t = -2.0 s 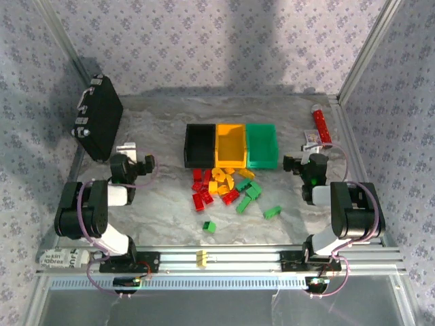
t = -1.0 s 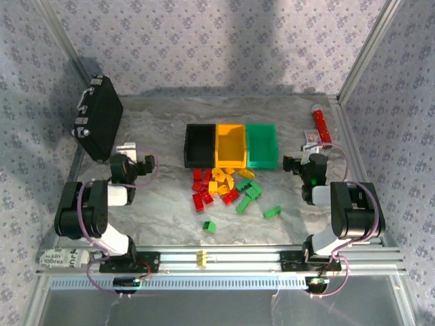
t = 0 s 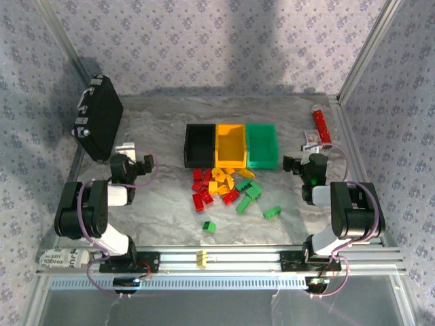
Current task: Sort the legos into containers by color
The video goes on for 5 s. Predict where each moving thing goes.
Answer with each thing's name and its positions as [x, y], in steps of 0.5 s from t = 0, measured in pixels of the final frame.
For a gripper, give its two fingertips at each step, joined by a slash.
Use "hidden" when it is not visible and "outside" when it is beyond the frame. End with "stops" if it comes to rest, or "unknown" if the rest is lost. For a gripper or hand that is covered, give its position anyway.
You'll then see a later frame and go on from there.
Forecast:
robot's left gripper: [124, 157]/[147, 155] [116, 127]/[144, 123] [172, 179]/[194, 183] [192, 212]/[211, 218] [201, 220]/[216, 225] [205, 225]/[219, 230] [206, 227]/[214, 230] [224, 190]/[231, 192] [249, 153]/[256, 156] [259, 141]/[269, 145] [245, 144]/[260, 151]
robot's right gripper: [289, 156]/[312, 156] [288, 149]/[313, 149] [285, 158]/[308, 165] [272, 176]/[294, 181] [272, 179]/[293, 183] [272, 180]/[293, 184] [273, 180]/[294, 185] [274, 180]/[295, 185] [277, 182]/[297, 188] [278, 183]/[298, 190] [274, 188]/[294, 194]

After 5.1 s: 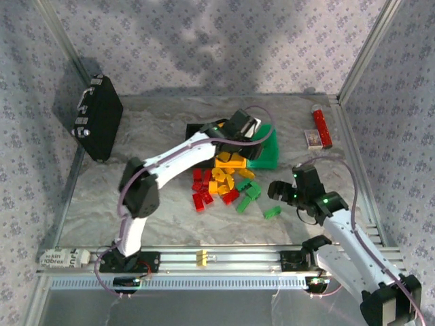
long green lego brick: [273, 213] [273, 213] [272, 214] [274, 198] [277, 176] [270, 144] [266, 155] stops
robot's left gripper: [241, 144]/[257, 151] [205, 168]/[222, 174] [186, 192]/[203, 197] [177, 196]/[193, 198] [171, 201]/[187, 203] [175, 211]/[191, 214] [178, 213]/[194, 218] [210, 200]/[227, 210] [240, 191]/[253, 201] [240, 202]/[247, 208] [255, 174]/[260, 179]
robot's right gripper: [272, 190]/[292, 195] [267, 205]/[285, 209] [267, 208]/[283, 214] [271, 208]/[278, 211] [274, 182]/[280, 184] [268, 135]/[274, 136] [260, 134]/[276, 137] [265, 144]/[286, 148] [273, 173]/[293, 179] [277, 180]/[297, 186] [283, 178]/[302, 185]

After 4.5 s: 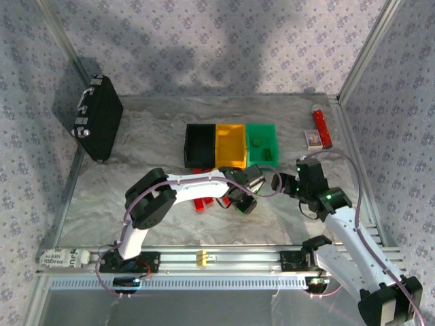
long green lego brick: [243, 204] hidden hidden hidden hidden [258, 146] stops
robot's left gripper: [240, 201]/[248, 207] [252, 182]/[256, 186] [262, 133]/[269, 138] [238, 148]/[251, 158] [200, 169]/[215, 181] [185, 193]/[203, 199] [191, 197]/[206, 200] [188, 202]/[202, 204] [185, 205]/[199, 208] [181, 209]/[193, 211] [182, 200]/[190, 201]
robot's right gripper: [277, 181]/[296, 186] [282, 178]/[301, 185] [284, 181]/[303, 189] [283, 183]/[302, 191] [268, 186]/[289, 190] [248, 183]/[270, 181] [251, 181]/[273, 180] [253, 183]/[275, 183] stops

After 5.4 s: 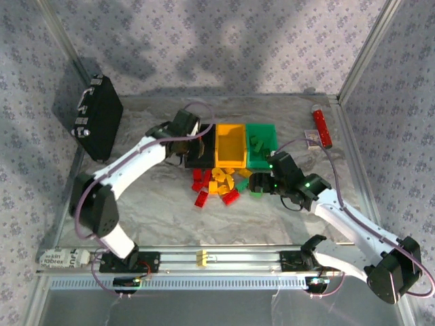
red lego brick: [201, 199] [201, 199] hidden hidden hidden [198, 136] [198, 136] [198, 136] [198, 136] hidden hidden
robot's left gripper: [190, 149]/[198, 150] [182, 166]/[201, 171] [193, 198]/[210, 204] [197, 191]/[205, 194] [190, 144]/[204, 148] [185, 174]/[204, 179] [187, 191]/[202, 195] [188, 189]/[198, 192] [191, 165]/[198, 167] [192, 145]/[210, 150] [178, 154]/[199, 158]
robot's right gripper: [254, 181]/[276, 182] [256, 181]/[278, 182] [252, 183]/[273, 183] [253, 182]/[274, 182] [252, 183]/[274, 183] [253, 183]/[274, 184] [252, 185]/[273, 186] [252, 186]/[273, 187] [252, 185]/[273, 186] [250, 187]/[271, 188] [230, 185]/[250, 181]

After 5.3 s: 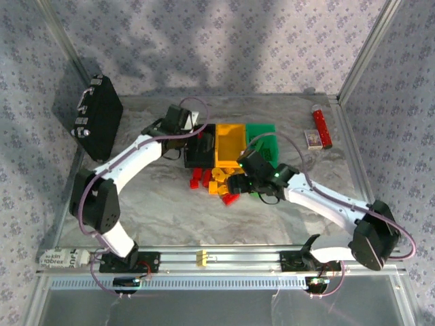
robot's left gripper: [188, 140]/[209, 142] [188, 144]/[207, 146] [187, 178]/[202, 181] [192, 181]/[205, 183] [187, 185]/[200, 187] [186, 187]/[200, 189] [189, 183]/[196, 184] [188, 133]/[207, 136] [187, 167]/[202, 170] [191, 173]/[205, 176] [193, 172]/[200, 173]
robot's right gripper: [233, 184]/[253, 181] [243, 184]/[263, 182] [242, 185]/[263, 183] [242, 185]/[262, 183] [243, 186]/[263, 184] [243, 186]/[263, 184] [243, 186]/[263, 184] [243, 187]/[263, 185] [247, 189]/[267, 188] stops

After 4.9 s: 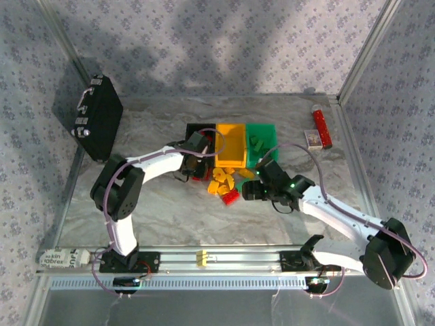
small red lego brick: [197, 175] hidden hidden [198, 149] hidden [183, 157] [168, 192] [165, 202] hidden hidden hidden
long red lego brick: [206, 173] [206, 162] [211, 138] [207, 143] [198, 147] [195, 147] stops
robot's left gripper: [193, 172]/[201, 174] [190, 165]/[197, 166] [197, 136]/[204, 138] [195, 142]/[202, 143] [182, 146]/[190, 148] [178, 145]/[188, 147] [176, 146]/[189, 148] [158, 186]/[179, 188] [160, 202]/[176, 203] [174, 178]/[181, 179] [185, 135]/[204, 137]

